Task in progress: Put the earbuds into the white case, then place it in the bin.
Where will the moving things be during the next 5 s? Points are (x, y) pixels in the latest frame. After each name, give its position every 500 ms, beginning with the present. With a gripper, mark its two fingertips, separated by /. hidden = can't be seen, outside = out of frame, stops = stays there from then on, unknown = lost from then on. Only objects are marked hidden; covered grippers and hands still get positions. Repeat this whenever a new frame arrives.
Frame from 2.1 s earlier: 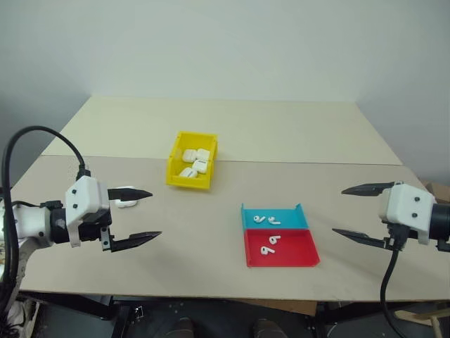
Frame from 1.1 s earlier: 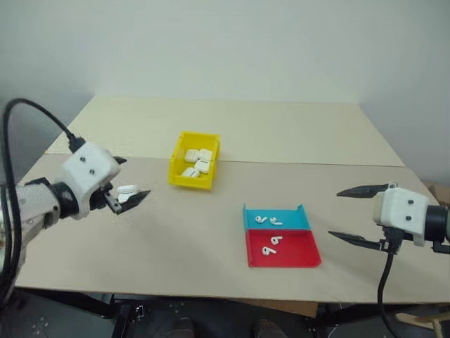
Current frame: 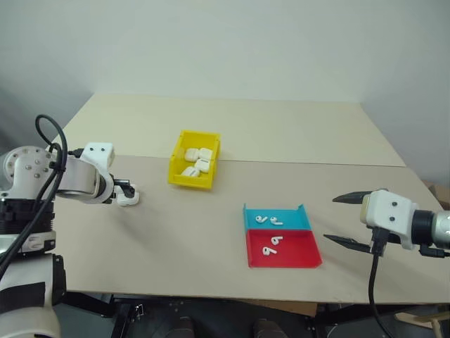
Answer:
white earbud charging case: (127, 196) (127, 196) (127, 196) (127, 196) (127, 196) (127, 196) (127, 188) (144, 161) (202, 196) (202, 231) (198, 247)
left gripper: (107, 185)/(134, 191) (110, 197)/(139, 200) (112, 198)/(141, 200) (114, 197)/(142, 199) (114, 197)/(142, 198) (115, 198)/(139, 197) (116, 190)/(139, 191) (134, 162)/(156, 174) (200, 190)/(214, 215) (200, 219)/(211, 250) (197, 233)/(206, 266)
right gripper: (332, 201)/(323, 235) (333, 203)/(323, 237) (335, 203)/(325, 237) (336, 203)/(326, 237) (338, 204)/(327, 237) (339, 205)/(328, 238) (340, 203)/(329, 237) (336, 199)/(327, 235) (307, 210)/(309, 254) (279, 228)/(281, 268) (266, 235)/(268, 259)

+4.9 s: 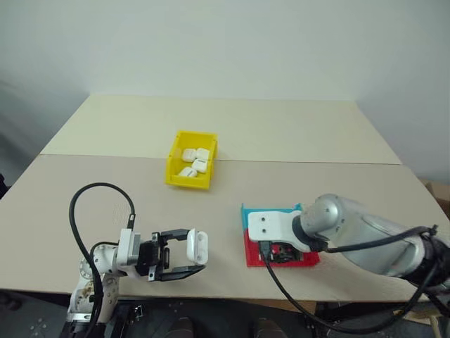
white earbud charging case: (198, 247) (198, 244) (198, 244) (199, 243) (199, 243) (202, 237) (214, 213) (225, 202) (231, 201) (232, 202) (229, 207)
white earbud: hidden hidden hidden hidden hidden hidden (278, 178) (279, 147) (249, 177) (240, 186) (236, 197)
left gripper: (197, 233)/(206, 267) (198, 231)/(207, 264) (198, 230)/(207, 263) (198, 230)/(207, 262) (198, 229)/(208, 261) (201, 224)/(212, 256) (213, 201)/(228, 236) (223, 190)/(239, 227) (229, 188)/(246, 228) (230, 189)/(246, 229) (228, 194)/(243, 233)
right gripper: (266, 234)/(269, 259) (264, 241)/(266, 257) (264, 243)/(266, 258) (264, 243)/(266, 258) (264, 246)/(266, 255) (267, 234)/(267, 243) (278, 173)/(271, 184) (275, 140)/(269, 154) (244, 169)/(241, 185) (237, 176)/(233, 194) (240, 177)/(237, 202)

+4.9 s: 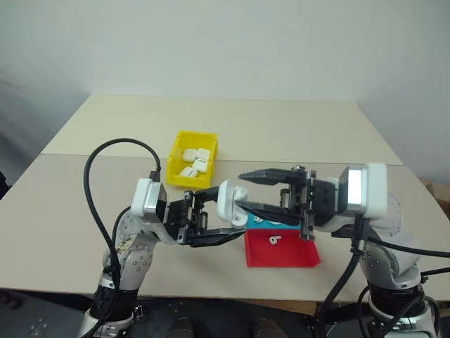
white earbud charging case: (233, 204) (215, 221) (201, 243) (198, 255) (200, 255) (200, 254) (201, 255) stops
white earbud: (240, 194) (221, 212) (207, 234) (203, 245) (204, 245) (204, 244) (205, 245) stops
left gripper: (231, 191)/(247, 230) (214, 207)/(226, 244) (201, 228)/(210, 263) (198, 239)/(206, 274) (199, 239)/(208, 274) (200, 239)/(209, 273) stops
right gripper: (238, 177)/(234, 202) (249, 176)/(247, 202) (261, 186)/(261, 208) (261, 201)/(271, 218) (256, 208)/(268, 222) (254, 212)/(266, 224) (253, 214)/(265, 224) stops

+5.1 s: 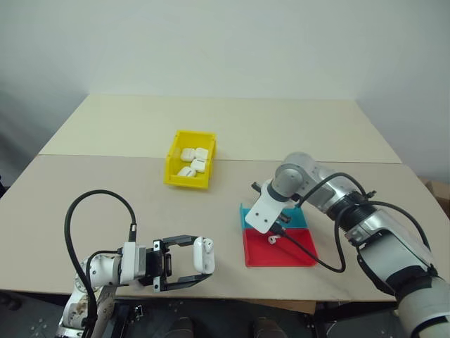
white earbud charging case: (204, 256) (204, 254) (212, 215) (236, 198) (246, 190) (246, 189) (246, 188) (248, 189) (259, 191) (277, 190) (274, 188)
white earbud: (208, 246) (208, 244) (217, 206) (241, 190) (252, 183) (252, 181) (252, 180) (254, 182) (257, 184) hidden hidden
white earbud: hidden hidden (264, 175) (276, 159) (260, 176) (252, 188) (252, 192) (254, 198) (265, 199) (283, 197) hidden
left gripper: (203, 239)/(212, 274) (203, 237)/(212, 272) (210, 204)/(225, 234) (233, 189)/(247, 220) (243, 182)/(258, 214) (243, 181)/(259, 212) (243, 181)/(259, 212) (246, 181)/(260, 213) (255, 181)/(270, 213) (272, 176)/(286, 209) (268, 174)/(282, 206)
right gripper: (255, 216)/(262, 223) (257, 206)/(264, 213) (264, 170)/(262, 182) (276, 153)/(269, 167) (261, 170)/(254, 184) (254, 182)/(246, 196) (252, 185)/(244, 202) (264, 176)/(257, 202) (277, 167)/(272, 190) (255, 179)/(253, 187) (258, 166)/(256, 171)

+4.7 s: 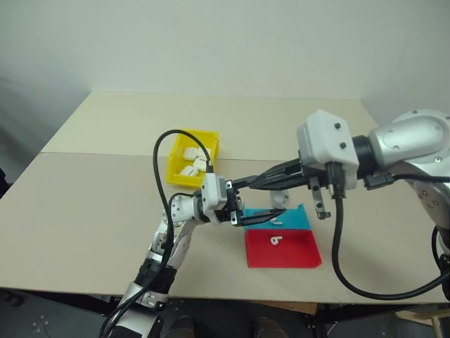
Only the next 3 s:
white earbud charging case: (278, 192) (271, 185) (248, 173) (204, 153) (189, 157) (189, 161) (189, 161)
left gripper: (272, 178)/(287, 210) (266, 172)/(279, 203) (243, 162)/(257, 189) (198, 146)/(213, 163) (183, 146)/(202, 158) (169, 163)/(188, 187) (143, 192)/(157, 223)
right gripper: (251, 182)/(249, 187) (263, 156)/(261, 160) (275, 145)/(274, 149) (289, 159)/(287, 162) (298, 176)/(296, 179) (325, 210)/(324, 213) (356, 237)/(354, 239)

